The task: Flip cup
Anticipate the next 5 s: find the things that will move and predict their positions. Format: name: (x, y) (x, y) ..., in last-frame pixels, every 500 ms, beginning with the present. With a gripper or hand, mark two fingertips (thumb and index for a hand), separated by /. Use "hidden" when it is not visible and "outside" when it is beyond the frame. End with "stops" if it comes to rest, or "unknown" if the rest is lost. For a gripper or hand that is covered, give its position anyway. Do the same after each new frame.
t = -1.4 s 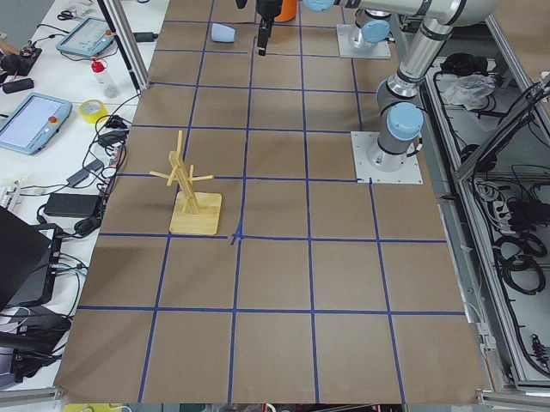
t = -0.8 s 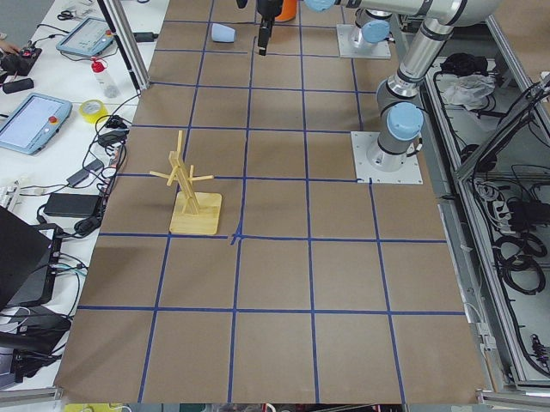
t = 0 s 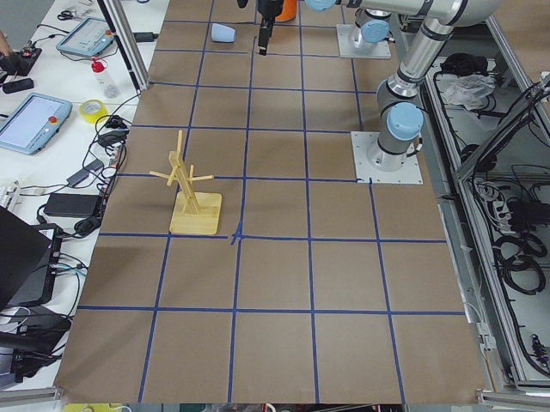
light blue cup: (223, 33) (223, 33) (223, 33) (223, 33) (223, 32) (220, 28) (218, 25) (216, 38) (219, 60) (228, 79) (236, 98)
left gripper: outside outside (229, 21)/(230, 13) (226, 26)/(227, 18) (221, 33)/(223, 24) (219, 33)/(221, 24) (217, 33)/(219, 23) (213, 43)/(222, 43) (214, 61)/(229, 67) (222, 79)/(238, 83) (230, 97)/(246, 99)
hand on the left: outside outside (15, 83)/(18, 92) (11, 81)/(12, 90) (5, 79)/(4, 88) outside outside (5, 160)/(10, 167) stops

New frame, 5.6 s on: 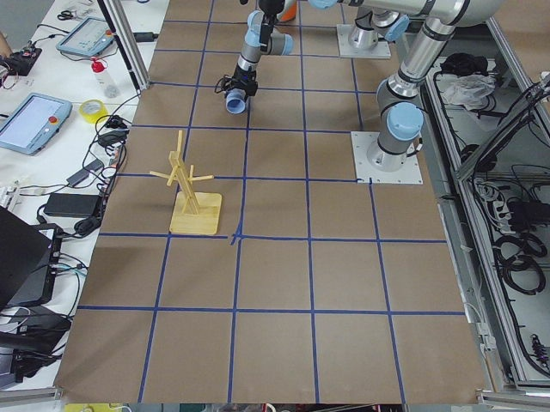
left gripper: (229, 99)/(247, 100) (229, 74)/(245, 81) (229, 50)/(244, 61) (234, 33)/(245, 42) (244, 22)/(250, 23) (252, 15)/(253, 9) outside outside outside outside outside
right gripper: (264, 51)/(263, 45) (261, 56)/(260, 51) (258, 62)/(257, 56) (251, 74)/(250, 68) (238, 92)/(238, 86) (230, 106)/(230, 100) (234, 106)/(234, 99) (235, 103)/(235, 97) (232, 94)/(232, 89) (227, 87)/(227, 83) (212, 91)/(212, 86)

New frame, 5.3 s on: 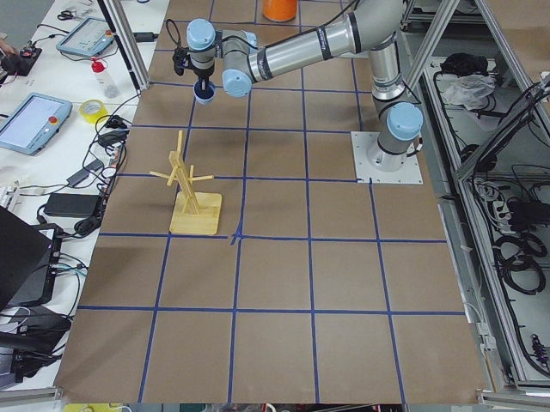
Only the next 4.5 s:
light blue cup: (204, 92) (201, 123) (202, 131) (204, 137) (205, 141) stops
right gripper: (204, 93)/(204, 88) (201, 122)/(201, 118) (203, 131)/(203, 126) (204, 136)/(204, 132) (205, 140)/(205, 136) (206, 130)/(206, 124) (211, 94)/(209, 88) (225, 77)/(224, 72) (238, 60)/(238, 55) (247, 50)/(247, 45)

